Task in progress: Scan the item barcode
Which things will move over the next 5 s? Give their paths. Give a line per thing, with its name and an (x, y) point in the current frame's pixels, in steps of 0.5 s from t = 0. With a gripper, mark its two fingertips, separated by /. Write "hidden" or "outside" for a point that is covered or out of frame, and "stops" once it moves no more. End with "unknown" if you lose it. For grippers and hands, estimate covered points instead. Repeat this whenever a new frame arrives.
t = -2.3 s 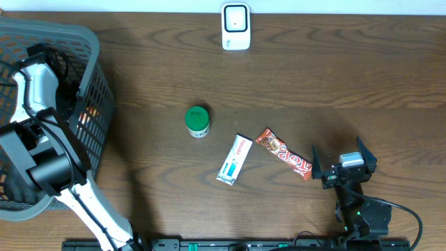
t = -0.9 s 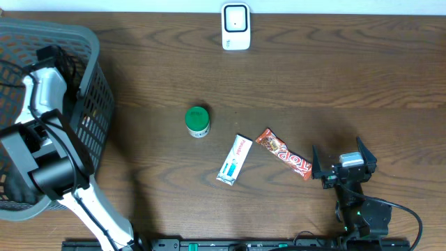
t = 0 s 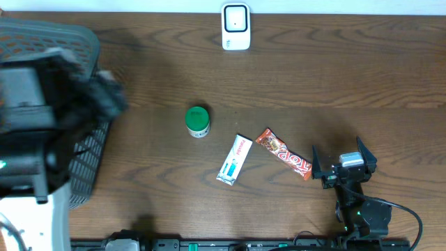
robot's left gripper: (97, 97)/(119, 83) (201, 110)/(224, 107) (233, 114)/(254, 113) (242, 115)/(262, 114) (237, 114)/(268, 116) (159, 7)/(216, 10) (25, 7)/(93, 8) (28, 69)/(102, 75) (14, 100)/(92, 101) outside/(58, 168) outside/(25, 217)
robot's right gripper: (315, 145)/(354, 137) (315, 145)/(354, 137) (315, 145)/(354, 137) (315, 145)/(354, 137) (315, 145)/(354, 137) (315, 145)/(354, 137) (313, 145)/(352, 137) (308, 160)/(341, 152) (315, 151)/(352, 143) (309, 148)/(345, 123) (308, 121)/(340, 114)

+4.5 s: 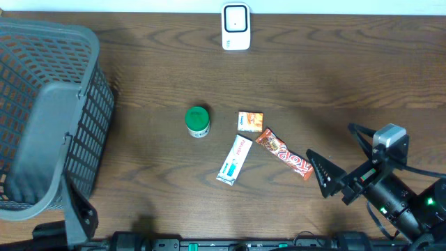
robot's left gripper: outside/(60, 167) outside/(26, 214) outside/(39, 201) outside/(36, 197) outside/(27, 195) outside/(28, 195) outside/(30, 193) outside/(43, 184) (8, 190)/(75, 173) (66, 182)/(122, 183) (94, 140)/(141, 145)
robot's right gripper: (310, 148)/(346, 124) (310, 124)/(343, 115) (257, 107)/(296, 109) (238, 96)/(274, 97) (239, 104)/(271, 106) (236, 117)/(266, 116) (239, 125)/(260, 124) (244, 132)/(264, 132) (233, 120)/(254, 125) stops

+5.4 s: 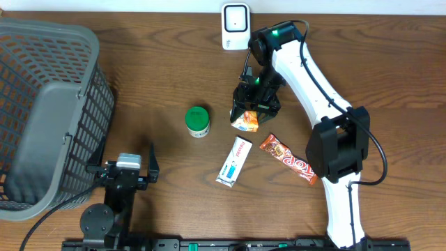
small orange packet: (245, 121) (239, 100) (236, 79) (234, 59) hidden (229, 15) (229, 11) hidden hidden hidden (399, 123)
robot's left gripper: (106, 137)/(149, 142) (114, 146)/(153, 153) (124, 175)/(159, 185) stops
robot's right gripper: (233, 121)/(252, 125) (227, 101)/(245, 104) (222, 91)/(241, 96) (220, 26)/(240, 24) outside (222, 20)/(239, 15) (223, 13)/(240, 7) (231, 2)/outside (236, 17)/(252, 11) (329, 41)/(349, 36) (390, 118)/(425, 125)

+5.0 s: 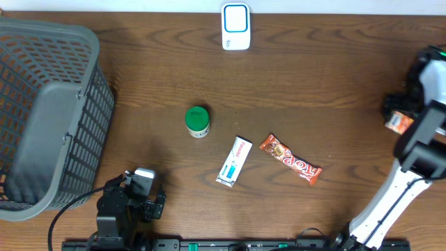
small orange packet: (399, 123) (387, 119) stops
red candy bar: (291, 159) (291, 159) (291, 159) (291, 159) (291, 159) (291, 159) (290, 160) (290, 161) (277, 149) (255, 128) (233, 107)
robot's right gripper: (390, 118)/(425, 125) (376, 93)/(402, 111) (350, 74)/(386, 85) (278, 120)/(313, 109) (261, 157)/(288, 143) (258, 144)/(275, 130) (261, 145)/(273, 134) (270, 150)/(276, 144) (273, 150)/(273, 150) (253, 116)/(253, 116) (229, 98)/(229, 98)

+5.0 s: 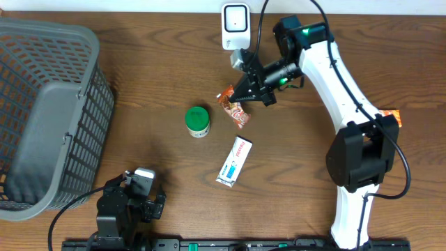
red candy bar: (233, 107) (219, 112) (225, 122) (241, 126) (234, 129) stops
robot's right gripper: (229, 98)/(229, 98) (221, 111)/(221, 111) (229, 123)/(229, 123) (246, 130)/(244, 124) (257, 153)/(242, 123) (254, 143)/(244, 113) (244, 112)/(246, 106) (267, 100)/(298, 92) (250, 113)/(268, 111) (244, 112)/(260, 114) (238, 118)/(250, 125)

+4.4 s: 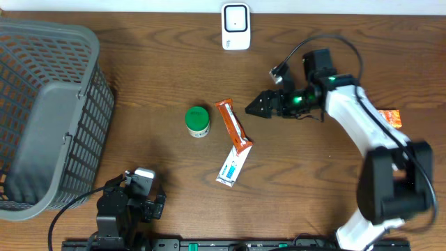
red candy bar: (233, 127) (233, 127) (233, 127) (231, 127) (228, 127) (234, 127) (245, 132) (252, 138) (254, 141) hidden hidden
robot's right gripper: (246, 110)/(264, 112) (240, 117)/(253, 124) (227, 124)/(236, 128) (226, 124)/(234, 127) (226, 130)/(228, 132) (234, 130)/(234, 130) (245, 135)/(245, 135) (254, 153)/(254, 153) (256, 126)/(256, 126) (262, 64)/(262, 64) (270, 23)/(270, 23)

